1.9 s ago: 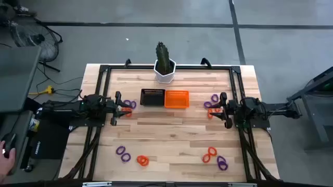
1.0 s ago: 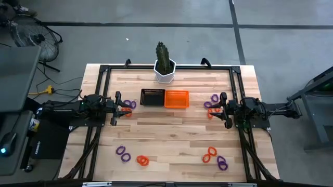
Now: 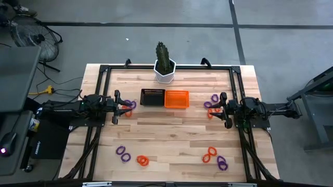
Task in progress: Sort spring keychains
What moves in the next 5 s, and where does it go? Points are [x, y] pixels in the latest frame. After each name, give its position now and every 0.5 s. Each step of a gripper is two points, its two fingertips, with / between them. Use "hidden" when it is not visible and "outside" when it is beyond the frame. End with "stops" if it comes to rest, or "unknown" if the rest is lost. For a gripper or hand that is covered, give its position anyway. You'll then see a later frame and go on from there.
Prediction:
robot's left gripper: [133, 105]/[133, 109] [133, 107]/[132, 111] [127, 101]/[126, 105] [123, 88]/[125, 91] [127, 92]/[129, 96] [124, 91]/[131, 97] [122, 96]/[128, 101] [121, 99]/[127, 103] [122, 100]/[128, 105] [124, 102]/[128, 105] [125, 103]/[127, 104]

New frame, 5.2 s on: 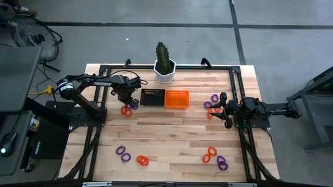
purple spring keychain: [128, 104] [133, 97] [139, 92] [145, 92] [146, 94] [147, 96] [147, 97] hidden [143, 99] stops
robot's left gripper: [126, 103]/[126, 104] [126, 96]/[126, 97] [135, 88]/[135, 88] [146, 89]/[146, 89] [147, 89]/[147, 89] [147, 89]/[148, 90] [142, 94]/[144, 96] [129, 96]/[131, 98] [130, 97]/[134, 101] [130, 100]/[134, 104] [132, 101]/[133, 103]

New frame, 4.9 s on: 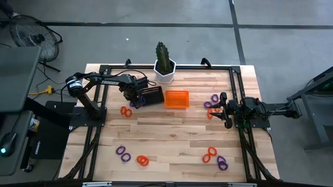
purple spring keychain: [134, 104] [135, 103] [140, 99] [144, 92] [149, 96] stops
robot's left gripper: [131, 101]/[133, 103] [131, 101]/[132, 101] [133, 95]/[133, 95] [141, 90]/[141, 90] [145, 93]/[146, 94] [143, 94]/[145, 96] [129, 96]/[132, 98] [124, 105]/[128, 106] stops

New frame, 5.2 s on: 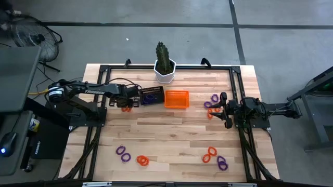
orange spring keychain: [124, 108] [127, 106] [128, 105] [128, 105] [128, 106] [127, 106] hidden [142, 99] [156, 94] [164, 97] [172, 100]
orange spring keychain: [129, 108] [135, 106] [137, 105] stops
robot's left gripper: [127, 105]/[130, 106] [128, 104]/[131, 104] [130, 103]/[133, 103] [129, 105]/[132, 106] [128, 107]/[131, 108] [128, 108]/[129, 109] [129, 107]/[129, 107] [141, 97]/[141, 98] [161, 99]/[161, 99] [175, 101]/[175, 101] [174, 98]/[175, 101]

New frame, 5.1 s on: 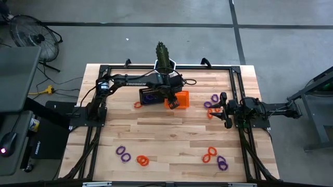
orange spring keychain: [137, 105] hidden hidden hidden hidden hidden hidden hidden hidden [157, 117] [172, 106]
robot's left gripper: [172, 98]/[174, 101] [158, 97]/[161, 101] [136, 107]/[138, 111] [135, 105]/[136, 110] [138, 106]/[139, 111] [138, 110]/[138, 114] [134, 116]/[135, 121] [135, 119]/[135, 119] [139, 122]/[139, 122] [156, 119]/[156, 119] [174, 108]/[174, 108]

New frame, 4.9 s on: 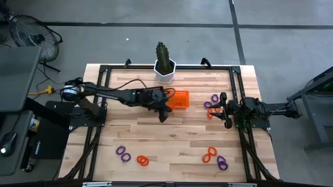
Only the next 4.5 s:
orange spring keychain: [171, 108] [176, 100] [175, 101] stops
robot's left gripper: [172, 110]/[172, 111] [176, 99]/[176, 100] [175, 99]/[175, 99] [171, 98]/[174, 101] [168, 101]/[171, 104] [150, 112]/[153, 115] [126, 131]/[129, 134] [115, 140]/[119, 144] [116, 145]/[119, 149] [117, 147]/[118, 150]

